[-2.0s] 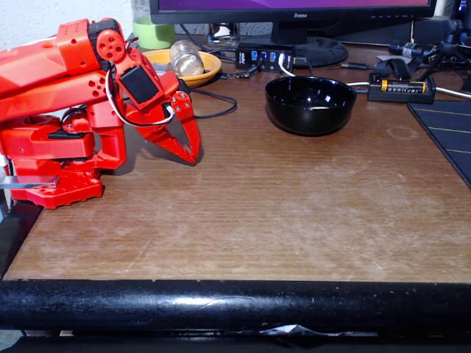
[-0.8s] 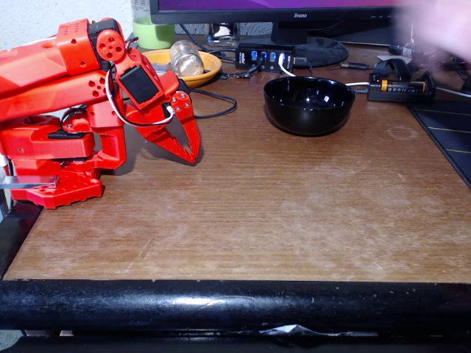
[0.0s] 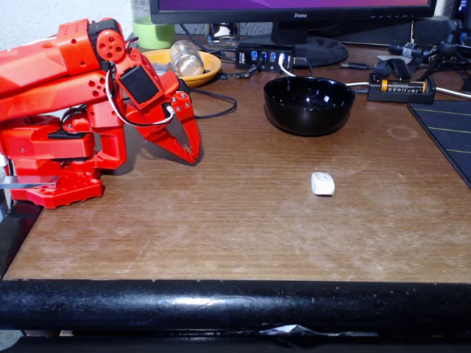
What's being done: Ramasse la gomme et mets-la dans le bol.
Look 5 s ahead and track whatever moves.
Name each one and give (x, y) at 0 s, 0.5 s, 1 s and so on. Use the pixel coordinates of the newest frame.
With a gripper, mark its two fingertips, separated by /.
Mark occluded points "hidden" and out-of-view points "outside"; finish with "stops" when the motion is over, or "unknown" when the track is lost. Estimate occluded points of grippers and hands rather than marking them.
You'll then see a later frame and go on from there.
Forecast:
red robot gripper: (192, 162)/(196, 160) (192, 162)/(196, 160) (193, 170)/(196, 167) (193, 178)/(197, 175) (193, 181)/(202, 178) (192, 167)/(224, 161) (211, 171)/(260, 163) (244, 168)/(294, 163) (270, 164)/(320, 160) (281, 169)/(328, 165) (292, 174)/(336, 170)

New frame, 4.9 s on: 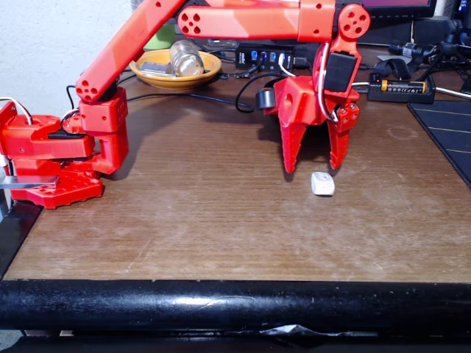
white eraser: (322, 184) (322, 184) (322, 184) (322, 184) (322, 184) (316, 184) (311, 185) (293, 111) (228, 46) (270, 52) (296, 61)
red robot gripper: (290, 172)/(334, 168) (299, 182)/(343, 177) (298, 190)/(343, 185) (302, 193)/(344, 189) (304, 194)/(345, 190) (305, 195)/(335, 191) (305, 196)/(327, 193) (286, 122)/(308, 118) (227, 53)/(245, 46) (268, 61)/(286, 54) (293, 71)/(310, 63)

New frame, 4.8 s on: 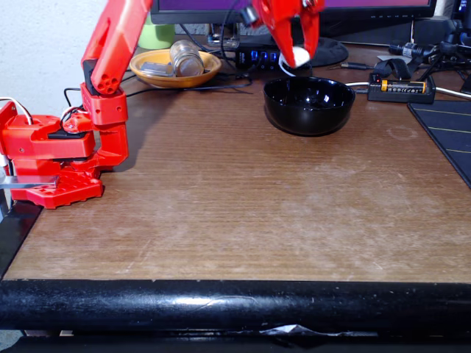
white eraser: (295, 57) (297, 68) (298, 77) hidden hidden hidden hidden hidden hidden hidden hidden
red robot gripper: (292, 66)/(310, 58) (294, 77)/(311, 70) (296, 87)/(311, 81) (298, 94)/(307, 90) (300, 101)/(302, 99) (272, 101)/(275, 99) (244, 100)/(248, 98) (206, 110)/(210, 108) (199, 120)/(202, 117) (193, 147)/(196, 144) (193, 170)/(196, 167)

